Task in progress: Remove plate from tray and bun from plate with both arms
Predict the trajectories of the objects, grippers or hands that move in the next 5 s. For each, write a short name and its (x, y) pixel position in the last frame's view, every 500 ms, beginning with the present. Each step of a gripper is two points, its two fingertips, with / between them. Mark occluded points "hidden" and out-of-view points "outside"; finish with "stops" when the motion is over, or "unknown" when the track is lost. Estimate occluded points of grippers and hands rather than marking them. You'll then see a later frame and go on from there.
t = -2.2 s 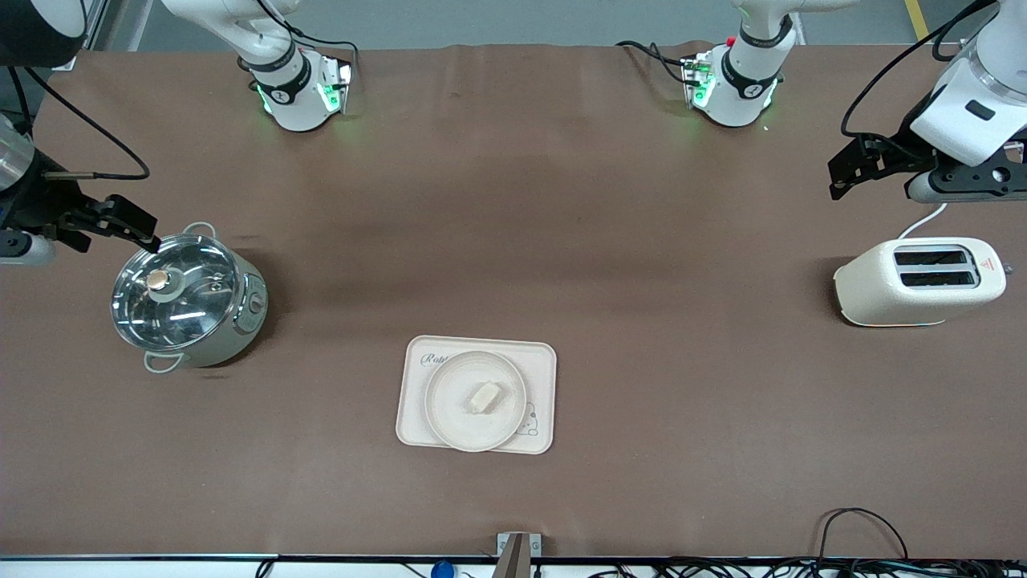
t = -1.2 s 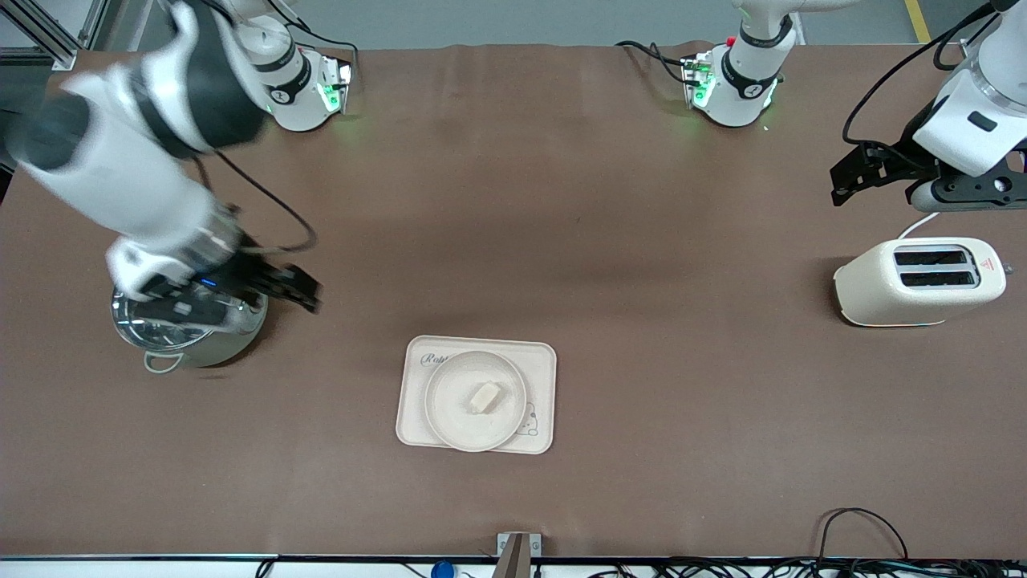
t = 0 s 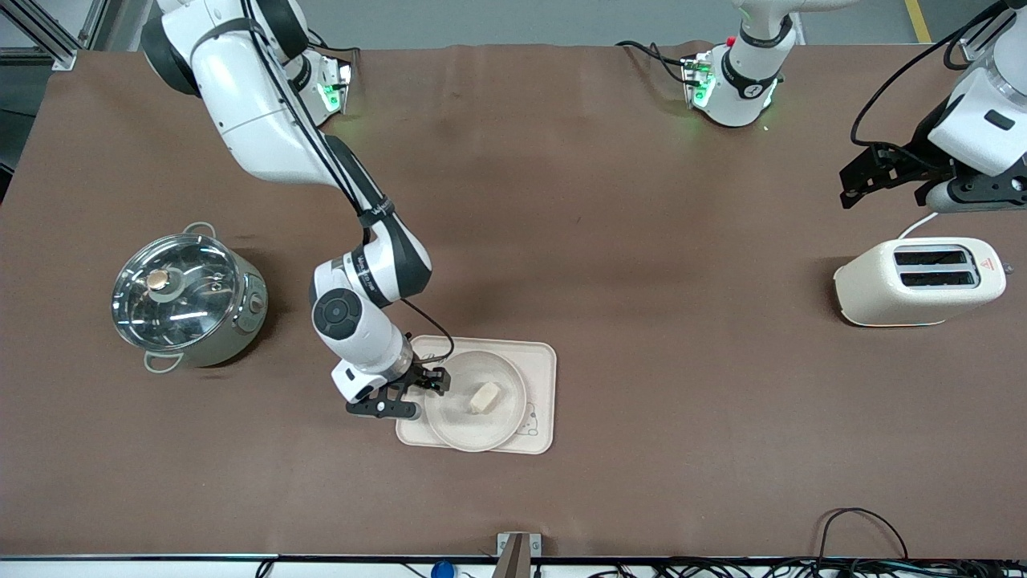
round cream plate: (475, 400) (479, 401) (486, 394) (493, 351) (511, 299) (519, 285) (527, 271) stops
small pale bun: (483, 397) (488, 395) (500, 384) (508, 344) (523, 292) (533, 277) (542, 262) (546, 257) (546, 257) hidden hidden
robot's left gripper: (845, 204)/(914, 201) (848, 204)/(916, 202) (850, 205)/(918, 202) (849, 205)/(918, 202) (834, 212)/(901, 210) (803, 213)/(869, 215) (760, 220)/(824, 227) (649, 251)/(705, 251) (551, 256)/(597, 243) (533, 266)/(568, 243) (530, 277)/(555, 252)
robot's right gripper: (406, 390)/(441, 391) (432, 392)/(441, 393) (434, 393)/(436, 393) (439, 353)/(440, 353) (469, 288)/(471, 288) (477, 268)/(486, 268) (356, 321)/(399, 318) (196, 357)/(251, 356) (92, 244)/(157, 245) (64, 230)/(127, 235) (59, 213)/(122, 219)

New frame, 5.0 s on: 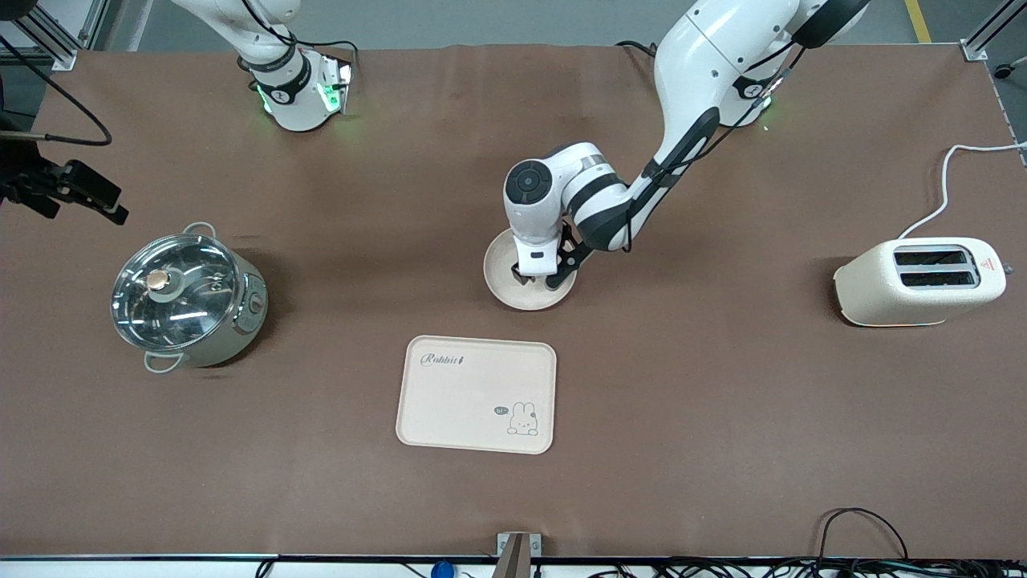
robot's left gripper: (530, 277)/(555, 252) (532, 274)/(552, 252) (537, 268)/(542, 262) (582, 294)/(588, 287) (687, 337)/(695, 330) (729, 353)/(739, 344) (720, 367)/(750, 346) (723, 370)/(767, 346) (782, 333)/(841, 318) (847, 226)/(920, 225) (856, 193)/(927, 193)
robot's right gripper: (59, 213)/(122, 219) (53, 207)/(117, 213) (55, 210)/(119, 216) (73, 212)/(137, 215) (82, 214)/(147, 216) (95, 214)/(160, 214) (96, 214)/(161, 214) (109, 216)/(174, 215) (110, 217)/(175, 216) (103, 219)/(169, 214) (93, 212)/(158, 207)

